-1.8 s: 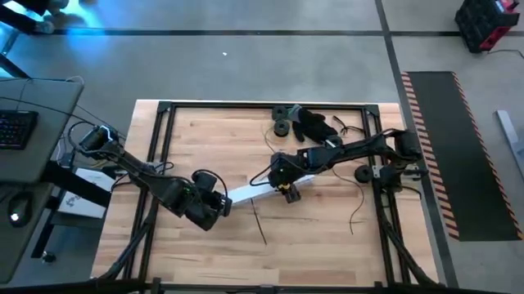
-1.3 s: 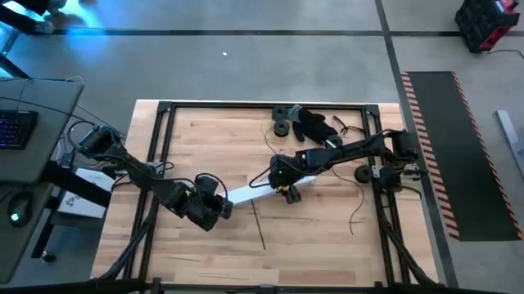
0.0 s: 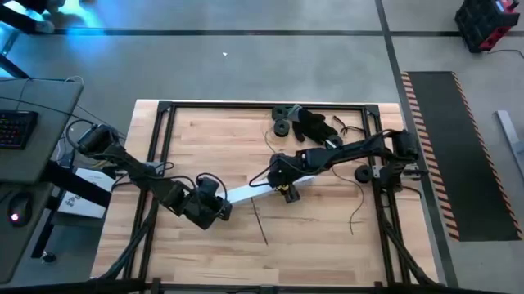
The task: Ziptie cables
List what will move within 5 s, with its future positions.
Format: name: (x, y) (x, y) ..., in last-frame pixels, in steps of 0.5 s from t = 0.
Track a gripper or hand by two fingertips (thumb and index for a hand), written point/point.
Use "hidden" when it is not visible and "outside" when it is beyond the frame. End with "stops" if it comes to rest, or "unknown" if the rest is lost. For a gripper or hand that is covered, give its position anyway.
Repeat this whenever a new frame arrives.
left gripper: (224, 207)/(221, 197) (224, 207)/(221, 197) (224, 208)/(221, 198) (220, 210)/(216, 200) (219, 209)/(216, 199) (221, 210)/(217, 199) (222, 211)/(219, 200) (224, 212)/(220, 201) (225, 209)/(222, 199) (226, 206)/(223, 196) (240, 205)/(237, 196)

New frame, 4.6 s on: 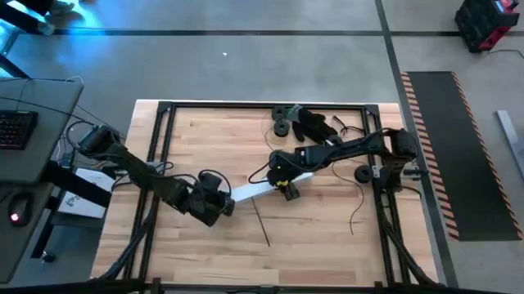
white slotted cable duct: (263, 188) (264, 188) (264, 188) (265, 188) (265, 188) (261, 190) (258, 191) (257, 194) (255, 191) (249, 177) (243, 164)
black zip tie: (260, 221) (265, 220) (265, 220) (266, 221) (268, 220) (261, 223) (257, 225) (263, 226) (262, 222) (249, 208) (235, 194)
thin yellow and gray cables: (274, 154) (275, 154) (275, 154) (275, 154) (275, 154) (275, 155) (275, 156) (276, 156) (275, 154) (271, 148) (268, 142)
left gripper: (227, 205)/(224, 195) (243, 205)/(241, 197) (243, 205)/(241, 197) (244, 205)/(242, 197) (245, 205)/(242, 197) (240, 205)/(238, 196) (234, 204)/(233, 193) (233, 209)/(230, 198) (233, 207)/(229, 197) (229, 191)/(227, 180) (226, 176)/(225, 163)
right gripper: (278, 188)/(274, 177) (280, 189)/(276, 178) (285, 186)/(278, 172) (287, 185)/(278, 171) (292, 177)/(285, 171) (295, 172)/(290, 167) (306, 182)/(300, 170) (306, 188)/(300, 171) (301, 184)/(297, 167) (297, 177)/(295, 161) (293, 170)/(294, 154)

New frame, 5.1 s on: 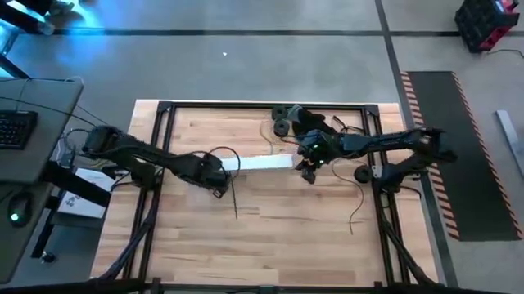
left gripper: (225, 176)/(224, 165) (215, 158)/(215, 156) (204, 147)/(203, 145) (210, 150)/(210, 148) (213, 151)/(212, 149) (211, 154)/(210, 152) (210, 159)/(209, 157) (211, 162)/(210, 160) stops
right gripper: (296, 169)/(298, 152) (327, 163)/(327, 141) (336, 153)/(337, 150) (336, 139)/(337, 137) (327, 141)/(329, 139) (327, 144)/(329, 141) (327, 144)/(329, 142) (327, 146)/(328, 144) (327, 148)/(327, 145) (329, 156)/(329, 154) (330, 161)/(330, 159)

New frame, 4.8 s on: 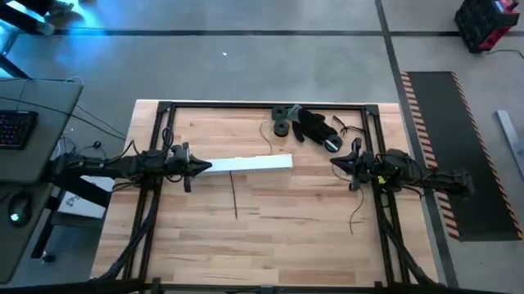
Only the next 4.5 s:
human hand: outside outside outside outside outside outside outside outside (0, 224)/(13, 215) (0, 212)/(7, 198)

